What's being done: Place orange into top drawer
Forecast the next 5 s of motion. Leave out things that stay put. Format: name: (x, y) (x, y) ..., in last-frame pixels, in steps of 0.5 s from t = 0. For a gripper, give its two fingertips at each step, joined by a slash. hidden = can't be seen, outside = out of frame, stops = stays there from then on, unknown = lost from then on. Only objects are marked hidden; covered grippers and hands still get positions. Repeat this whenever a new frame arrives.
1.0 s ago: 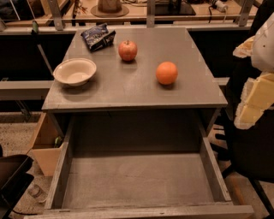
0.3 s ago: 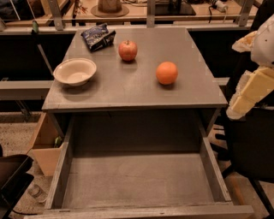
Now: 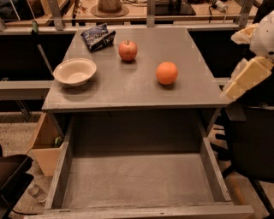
robot gripper: (223, 99)/(233, 38) (214, 85)/(231, 35) (204, 81)/(225, 38) (195, 82)/(218, 43) (187, 80)/(210, 42) (180, 79)/(204, 43) (173, 80)/(195, 46) (165, 83)/(185, 51) (161, 83)/(177, 56) (159, 81)/(171, 59) (157, 78)/(165, 62)

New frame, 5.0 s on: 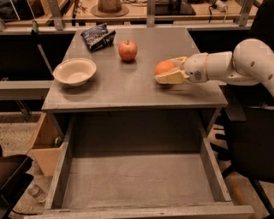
orange: (166, 71) (166, 67) (166, 63) (165, 68) (159, 89) (154, 109) (154, 117) (152, 124) (142, 142) (132, 157) (125, 166)
robot gripper: (157, 78)/(165, 62) (157, 75)/(166, 58) (157, 73)/(167, 53) (156, 78)/(165, 57) (151, 101)/(158, 77) (146, 123)/(152, 96) (146, 130)/(151, 104) (144, 137)/(149, 111) (135, 155)/(140, 130) (126, 170)/(129, 145) (120, 179)/(123, 155)

